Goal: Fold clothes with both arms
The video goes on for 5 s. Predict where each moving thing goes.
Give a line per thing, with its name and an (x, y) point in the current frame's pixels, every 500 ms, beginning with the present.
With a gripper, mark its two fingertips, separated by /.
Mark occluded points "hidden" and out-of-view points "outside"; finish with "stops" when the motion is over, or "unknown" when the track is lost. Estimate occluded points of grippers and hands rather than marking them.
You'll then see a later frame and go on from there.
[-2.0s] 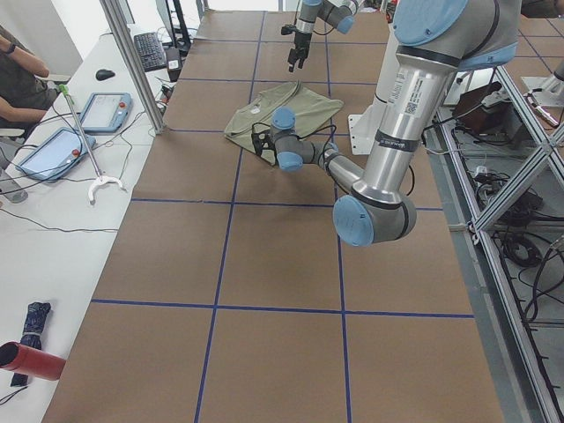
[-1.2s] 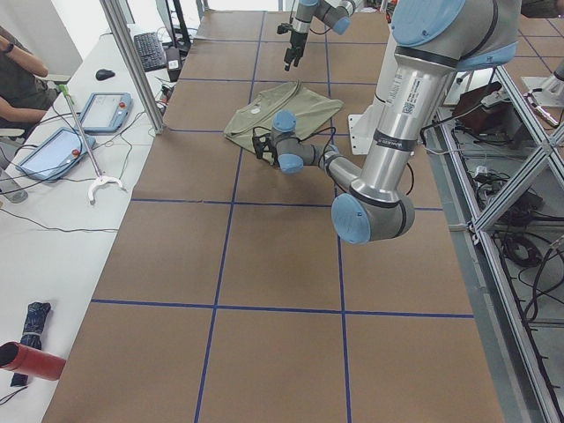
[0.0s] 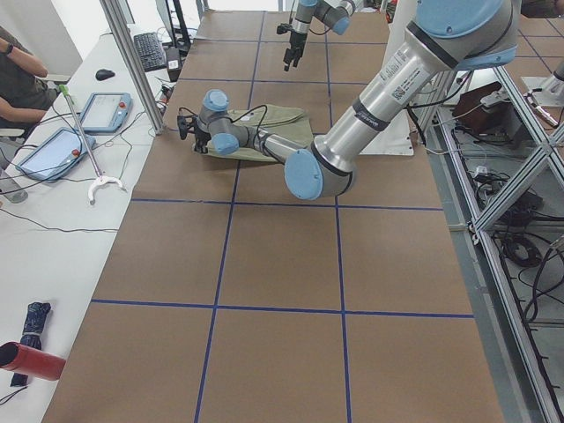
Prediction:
olive green shirt: (256, 133) (250, 136) (247, 138) stops
robot's left gripper: (197, 151)/(197, 150) (184, 148)/(184, 148) (188, 148)/(186, 138) (205, 153)/(204, 142) (207, 157)/(206, 146) (207, 160)/(206, 148) (206, 160)/(205, 149) (206, 158)/(205, 147) (221, 154)/(220, 142) (237, 157)/(236, 143) (238, 156)/(237, 142)
robot's right gripper: (286, 73)/(294, 69) (283, 78)/(291, 75) (279, 95)/(287, 89) (281, 117)/(285, 108) (289, 127)/(286, 115) (291, 126)/(287, 113) (300, 109)/(294, 96) (300, 103)/(293, 89) (277, 118)/(272, 104) (262, 125)/(258, 110) (253, 113)/(249, 99)

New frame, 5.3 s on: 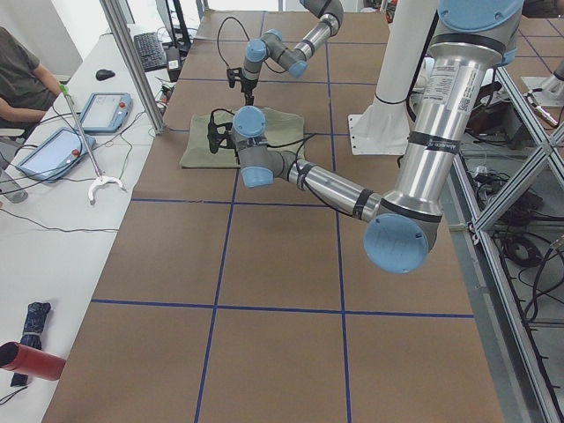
olive green shirt: (245, 138) (245, 138) (245, 138) (245, 138) (245, 138) (245, 138) (248, 137) (254, 136) (260, 134) (264, 133) (266, 132)
robot's left gripper: (237, 156)/(236, 142) (237, 155)/(236, 141) (236, 155)/(235, 141) (236, 156)/(235, 142) (235, 156)/(234, 142) (235, 156)/(234, 142) (235, 156)/(234, 142) (237, 154)/(235, 140) (262, 142)/(258, 130) (300, 146)/(295, 135) (323, 158)/(317, 148)
robot's right gripper: (247, 109)/(244, 95) (261, 111)/(263, 99) (279, 113)/(289, 105) (291, 120)/(302, 113) (291, 122)/(301, 115) (291, 125)/(300, 118) (293, 124)/(297, 121) (294, 117)/(295, 116) (304, 108)/(305, 108) (314, 107)/(315, 107) (316, 107)/(316, 107)

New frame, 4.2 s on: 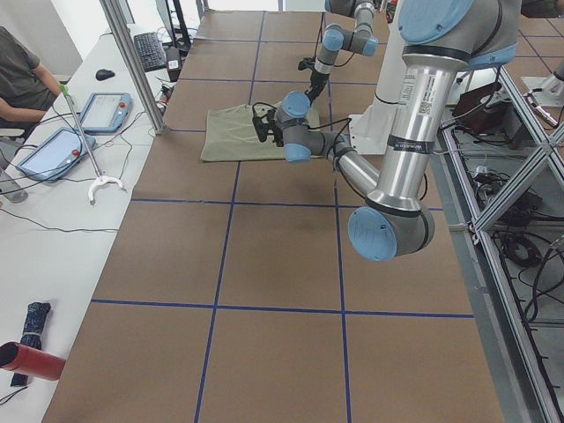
olive green shirt: (262, 133) (264, 132) (267, 132) (269, 131) (269, 130) (272, 127) (270, 126) (263, 127) (257, 128) stops
robot's left gripper: (275, 142)/(270, 130) (309, 151)/(304, 141) (327, 158)/(321, 148) (329, 158)/(324, 149) (326, 151)/(326, 150) (332, 124)/(331, 124) (308, 104)/(308, 104) (265, 118)/(265, 118) (242, 131)/(242, 131) (222, 147)/(220, 140) (217, 149)/(216, 140)
robot's right gripper: (308, 108)/(309, 107) (315, 107)/(316, 107) (316, 107)/(317, 107) (316, 107)/(317, 107) (316, 107)/(317, 106) (319, 98)/(320, 98) (297, 88)/(298, 87) (260, 97)/(261, 96) (244, 106)/(245, 106) (229, 107)/(235, 105) (220, 96)/(231, 92)

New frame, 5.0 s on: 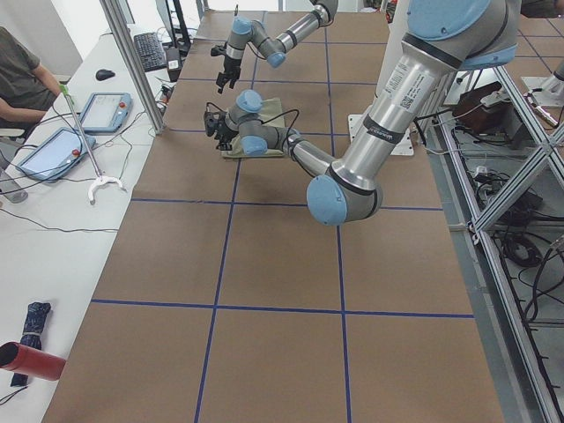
robot's left gripper: (218, 149)/(216, 140) (215, 161)/(217, 151) (201, 202)/(207, 192) (195, 241)/(203, 228) (207, 255)/(218, 234) (212, 259)/(225, 233) (215, 257)/(227, 230) (214, 254)/(227, 228) (216, 259)/(228, 232) (214, 274)/(225, 246) (214, 276)/(224, 247)
robot's right gripper: (220, 95)/(231, 90) (230, 66)/(235, 60) (240, 33)/(239, 25) (253, 24)/(252, 17) (259, 23)/(258, 16) (263, 23)/(262, 16) stops

